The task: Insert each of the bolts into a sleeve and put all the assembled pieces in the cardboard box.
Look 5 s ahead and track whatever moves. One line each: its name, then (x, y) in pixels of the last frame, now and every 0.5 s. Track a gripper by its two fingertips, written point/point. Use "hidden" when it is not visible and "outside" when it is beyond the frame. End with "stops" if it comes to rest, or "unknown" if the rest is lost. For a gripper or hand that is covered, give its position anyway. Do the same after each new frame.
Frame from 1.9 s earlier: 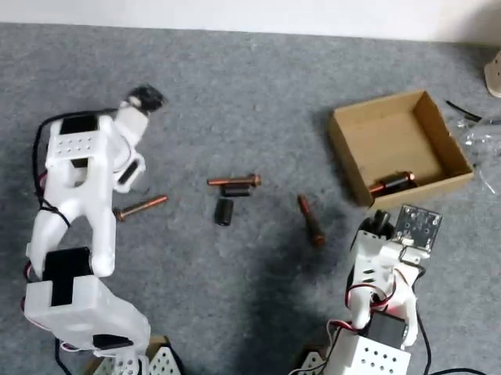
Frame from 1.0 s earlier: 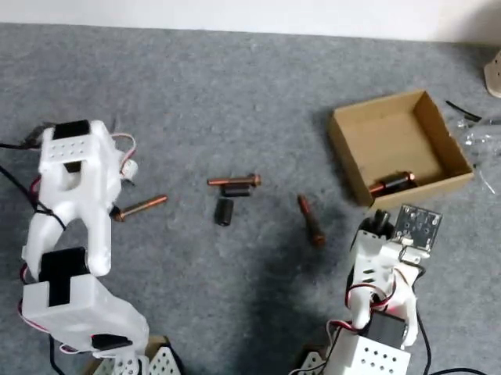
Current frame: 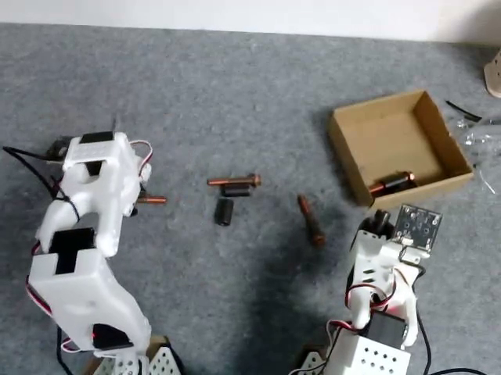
copper bolt: (139, 200) (117, 196) (78, 153) (113, 175) (149, 196) (152, 198) (150, 187) (150, 187) (150, 187) (150, 176) (176, 171)
black sleeve: (380, 223) (380, 223) (380, 223) (358, 219) (337, 215) (310, 218) (299, 219) (299, 219) (276, 209) (241, 211) (227, 222)
left gripper: (139, 194)/(135, 209) (122, 191)/(119, 204) (74, 155)/(85, 147) (109, 177)/(121, 170) (145, 198)/(157, 193) (148, 200)/(159, 194) (146, 187)/(159, 183) (146, 187)/(159, 183) (146, 187)/(159, 182) (144, 174)/(156, 169) (169, 170)/(184, 166)
right gripper: (370, 220)/(389, 225) (370, 220)/(389, 225) (370, 220)/(389, 225) (349, 218)/(368, 221) (327, 216)/(346, 216) (301, 221)/(319, 216) (290, 223)/(308, 216) (290, 223)/(308, 216) (268, 214)/(284, 204) (235, 218)/(248, 202) (220, 230)/(234, 213)

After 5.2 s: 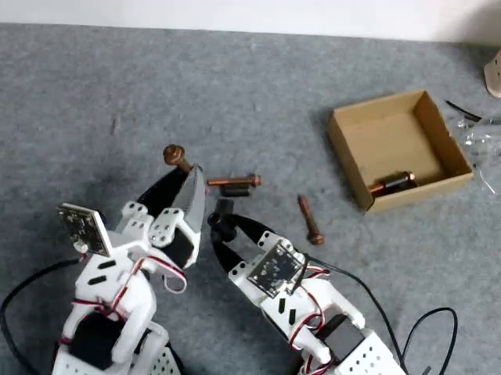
copper bolt: (188, 170) (202, 186) (217, 202) (223, 208) (237, 215) (257, 213) (275, 204) (323, 191) (323, 193) (346, 182) (368, 172)
black sleeve: (222, 227) (225, 226) (229, 226) (231, 225) (239, 220) (255, 211) (273, 202) (323, 190) (323, 193) (344, 182) (366, 171)
left gripper: (181, 170)/(196, 166) (195, 185)/(210, 181) (209, 200)/(223, 196) (214, 206)/(229, 202) (206, 204)/(248, 211) (178, 196)/(236, 198) (141, 184)/(196, 168) (133, 182)/(164, 188) (132, 183)/(138, 184) (127, 183)/(132, 184) (122, 184)/(127, 184)
right gripper: (214, 234)/(229, 217) (218, 234)/(232, 216) (222, 234)/(235, 215) (224, 233)/(237, 214) (231, 226)/(245, 208) (245, 216)/(261, 200) (263, 205)/(279, 191) (311, 193)/(330, 182) (311, 195)/(330, 185) (333, 183)/(353, 179) (356, 171)/(376, 173)

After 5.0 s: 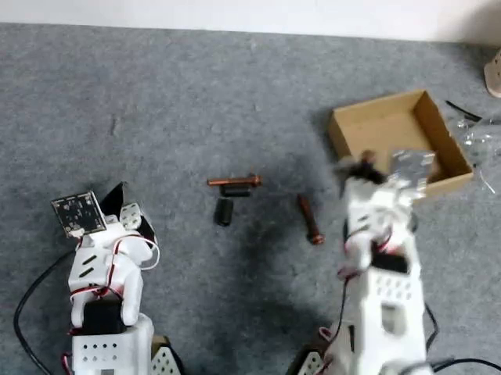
copper bolt: (368, 172) (392, 156) hidden hidden (397, 167) stops
black sleeve: (366, 171) (395, 155) hidden hidden (404, 165) stops
right gripper: (356, 171)/(376, 173) (391, 152)/(400, 166) (387, 148)/(404, 170) (358, 160)/(377, 172) (276, 196)/(292, 194) (227, 195)/(246, 184) (225, 200)/(248, 182) (223, 203)/(248, 181) (219, 198)/(242, 181) (222, 204)/(243, 191) (221, 201)/(241, 187)

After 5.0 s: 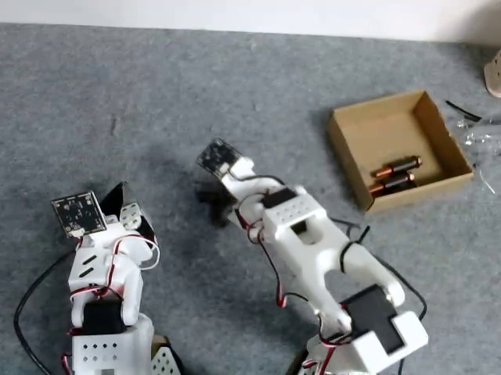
left gripper: (122, 184)/(127, 184) (122, 184)/(127, 183) (122, 184)/(127, 183) (122, 184)/(127, 183) (122, 184)/(127, 183) (122, 184)/(127, 184) (122, 184)/(127, 184) (122, 184)/(127, 184) (128, 208)/(134, 208) (182, 184)/(188, 186) (225, 171)/(230, 177)
right gripper: (221, 201)/(241, 187) (211, 200)/(227, 183) (216, 199)/(229, 184) (222, 198)/(232, 186) (245, 203)/(257, 192) (269, 208)/(283, 199) (292, 215)/(307, 208) (310, 233)/(326, 227) (324, 233)/(341, 230) (328, 231)/(345, 228) (328, 230)/(345, 227)

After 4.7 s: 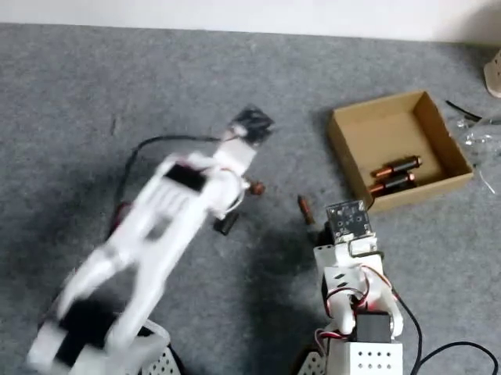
left gripper: (218, 167)/(225, 171) (230, 173)/(233, 181) (232, 171)/(234, 189) (237, 171)/(239, 193) (238, 166)/(240, 187) (241, 166)/(242, 187) stops

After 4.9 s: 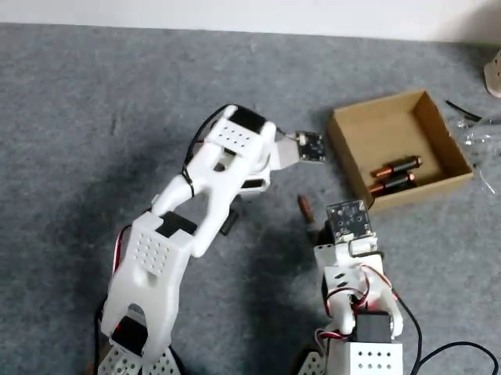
copper bolt: hidden hidden hidden hidden hidden hidden hidden hidden hidden (225, 183) (213, 185)
left gripper: (240, 170)/(240, 187) (242, 171)/(242, 186) (243, 172)/(243, 186) (245, 175)/(244, 186) (240, 170)/(239, 181) (233, 169)/(234, 179) (228, 174)/(232, 184) (223, 179)/(230, 188) (221, 180)/(230, 190) (219, 179)/(231, 189) (206, 181)/(218, 190)
right gripper: (328, 228)/(345, 225) (328, 227)/(345, 224) (328, 227)/(345, 223) (328, 227)/(346, 223) (328, 227)/(346, 223) (327, 226)/(344, 223) (325, 225)/(342, 222) (323, 224)/(340, 221) stops

